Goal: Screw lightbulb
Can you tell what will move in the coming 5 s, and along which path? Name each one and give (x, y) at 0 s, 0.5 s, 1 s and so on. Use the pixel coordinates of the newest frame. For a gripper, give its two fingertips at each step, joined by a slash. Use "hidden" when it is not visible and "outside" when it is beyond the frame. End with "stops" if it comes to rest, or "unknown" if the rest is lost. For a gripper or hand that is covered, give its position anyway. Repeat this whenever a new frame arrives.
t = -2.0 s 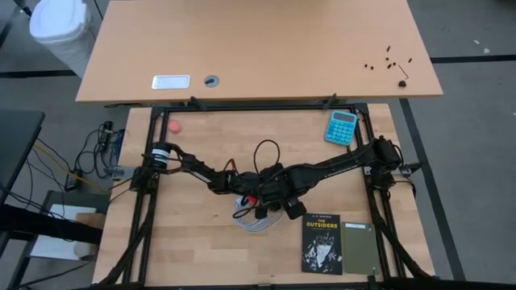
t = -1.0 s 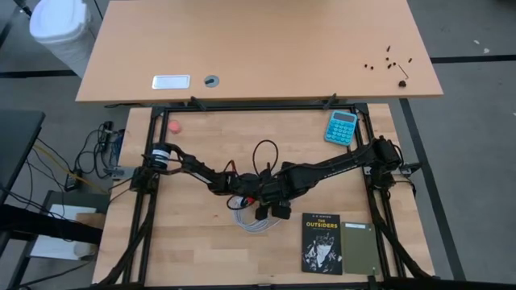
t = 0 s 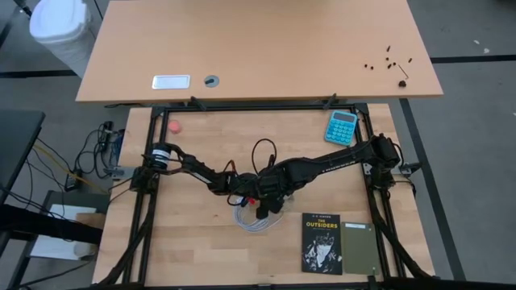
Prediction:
robot's right gripper: (275, 197)/(284, 184) (272, 199)/(282, 183) (274, 199)/(284, 183) (275, 197)/(286, 180) (276, 197)/(287, 180) (276, 197)/(287, 180) (278, 197)/(289, 180) (281, 200)/(292, 182) (283, 201)/(294, 182) (297, 202)/(309, 185) (305, 206)/(319, 193)

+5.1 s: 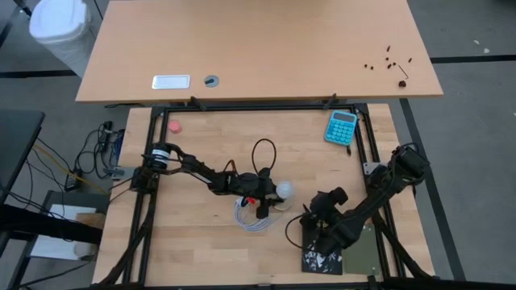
robot's right gripper: (304, 204)/(318, 192) (298, 206)/(311, 194) (297, 206)/(309, 194) (296, 204)/(309, 192) (292, 205)/(304, 192) (279, 203)/(291, 188) (275, 207)/(285, 191) (279, 220)/(289, 202) (281, 207)/(291, 193) (292, 205)/(299, 191) (291, 204)/(294, 187)

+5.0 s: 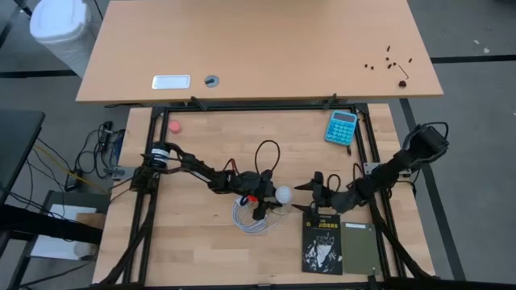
white light bulb: (284, 194) (284, 195) (282, 196) (282, 196) (282, 196) (283, 195) (285, 186) (280, 181) stops
robot's left gripper: (281, 198)/(280, 207) (282, 198)/(280, 207) (282, 198)/(280, 207) (282, 198)/(280, 207) (282, 198)/(280, 207) (282, 197)/(280, 206) (282, 187)/(283, 196) stops
robot's right gripper: (291, 204)/(294, 187) (280, 209)/(282, 190) (274, 207)/(276, 189) (273, 206)/(275, 189) (273, 205)/(275, 189) (273, 204)/(276, 189) (274, 193)/(280, 180) (268, 183)/(276, 172) (267, 187)/(276, 174) (278, 196)/(287, 178) (280, 200)/(288, 182)

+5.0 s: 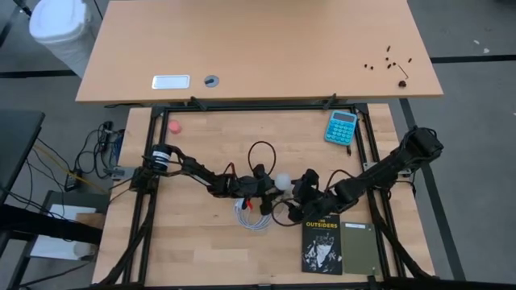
robot's right gripper: (280, 200)/(288, 182) (287, 206)/(295, 191) (280, 197)/(287, 182) (281, 221)/(284, 204) (282, 196)/(288, 182) (281, 222)/(282, 206) (281, 196)/(287, 183) (281, 194)/(286, 180) (281, 203)/(285, 189) (285, 209)/(290, 196) (292, 200)/(297, 187)

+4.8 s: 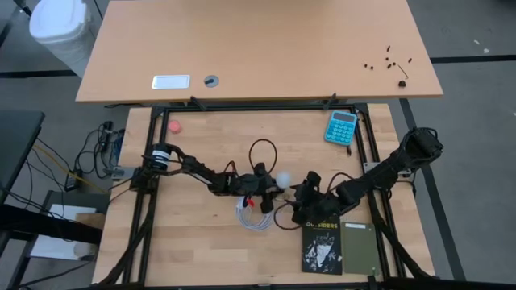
white light bulb: (284, 180) (284, 187) (285, 191) (285, 193) (285, 191) (285, 190) (285, 191) (284, 195) (283, 196) (283, 195) (283, 189)
robot's left gripper: (281, 184)/(283, 193) (282, 191)/(283, 200) (282, 195)/(282, 204) (283, 195)/(282, 204) (282, 193)/(283, 202) (282, 193)/(283, 202) (283, 194)/(282, 203) (283, 198)/(281, 208) (283, 198)/(281, 207) (283, 198)/(282, 207) (282, 191)/(283, 200)
robot's right gripper: (285, 200)/(290, 187) (299, 201)/(302, 188) (289, 202)/(292, 185) (283, 206)/(285, 189) (291, 228)/(289, 212) (286, 205)/(289, 190) (281, 201)/(283, 184) (280, 206)/(280, 188) (279, 204)/(279, 187) (278, 203)/(278, 188) (278, 197)/(280, 184)

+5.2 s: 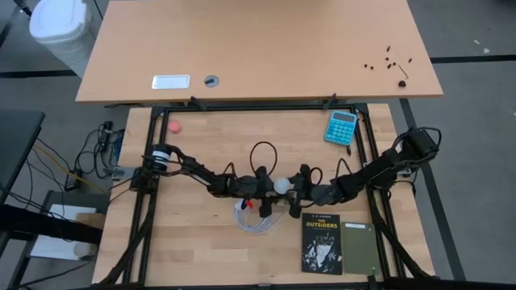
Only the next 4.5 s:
white light bulb: (282, 186) (281, 180) (279, 179) (279, 181) (281, 183) (283, 184) (284, 189) (284, 194) (283, 198) (282, 199)
robot's left gripper: (282, 187)/(284, 196) (281, 181)/(284, 189) (278, 178)/(282, 186) (280, 184)/(283, 192) (281, 188)/(283, 197) (281, 189)/(282, 198) (281, 189)/(283, 198) (282, 197)/(282, 206) (283, 201)/(281, 211) (283, 202)/(281, 211)
robot's right gripper: (276, 192)/(279, 180) (275, 186)/(281, 175) (271, 185)/(277, 175) (276, 198)/(282, 182) (285, 201)/(290, 183) (284, 212)/(287, 195) (286, 203)/(290, 187) (293, 205)/(295, 188) stops

